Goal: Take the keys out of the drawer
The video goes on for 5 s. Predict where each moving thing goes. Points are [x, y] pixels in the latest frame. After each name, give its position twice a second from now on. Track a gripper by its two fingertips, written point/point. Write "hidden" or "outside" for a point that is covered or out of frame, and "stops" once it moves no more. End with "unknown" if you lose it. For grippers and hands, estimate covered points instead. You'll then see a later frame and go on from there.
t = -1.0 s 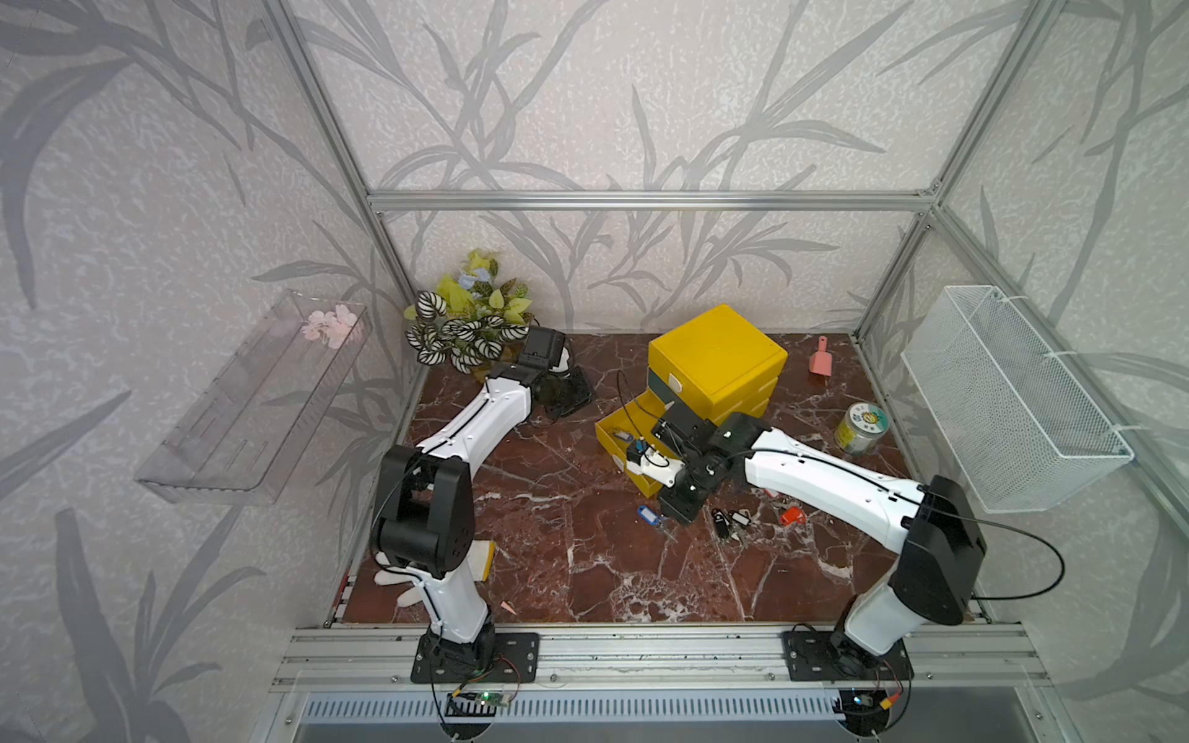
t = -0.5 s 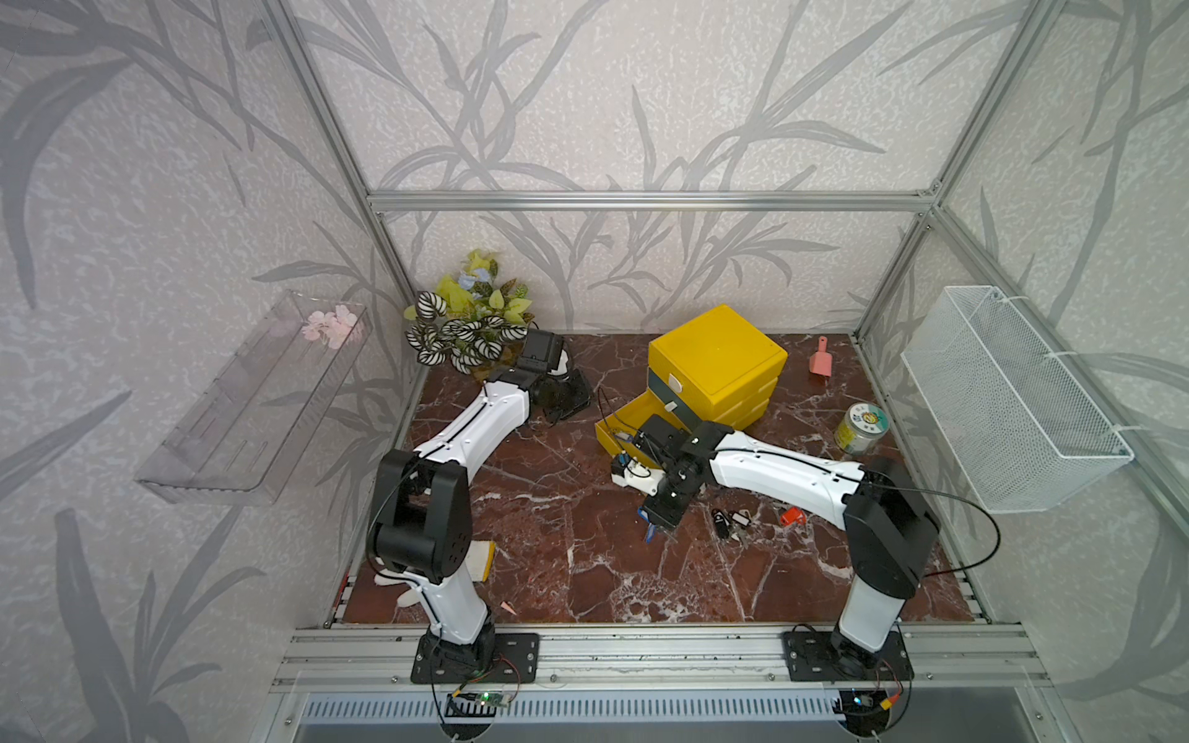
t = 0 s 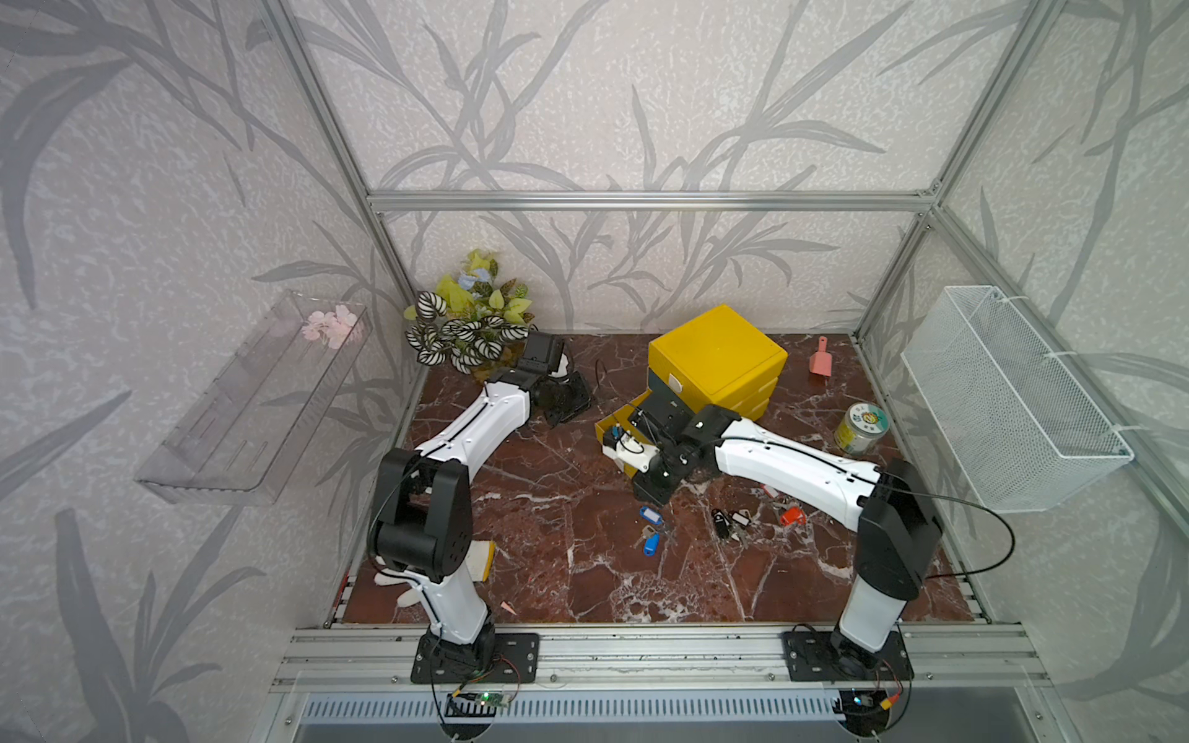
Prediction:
robot's right gripper: [637, 497]/[642, 490] [619, 421]/[627, 417] [614, 436]/[622, 431] [613, 438]/[622, 431] [611, 434]/[621, 427] [621, 439]/[629, 433] [632, 437]/[633, 437] [621, 432]/[628, 425] stops

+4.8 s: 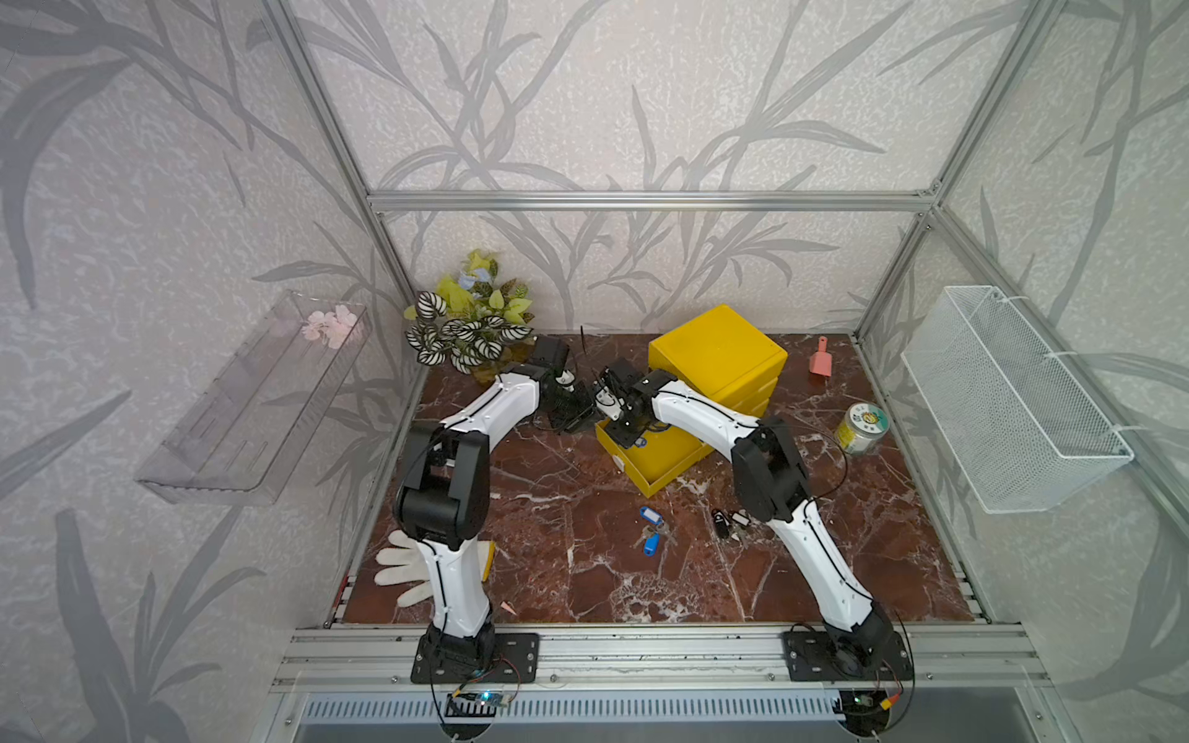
keys with blue and white tag: [635, 440] [638, 443] [635, 436] hidden [646, 554] stops
yellow drawer: [650, 442] [650, 442] [650, 442] [650, 442] [650, 442] [650, 442] [650, 442] [656, 438] [693, 416] stops
robot's left gripper: [594, 425]/[603, 418] [594, 422]/[604, 414] [593, 415]/[602, 408] [584, 409]/[593, 402] [590, 425]/[599, 420] [576, 454]/[586, 449] [587, 468]/[594, 464] [612, 447]/[619, 443] [655, 418]/[661, 415] [636, 417]/[645, 414] [480, 410]/[501, 405]
robot's right gripper: [618, 439]/[625, 431] [623, 435]/[625, 432] [622, 427]/[623, 426] [626, 456]/[626, 455] [634, 541]/[635, 539] [626, 514]/[634, 499] [713, 354]/[745, 349] [743, 338]/[777, 341] [741, 338]/[774, 342] [758, 353]/[794, 357] [793, 464]/[828, 465]

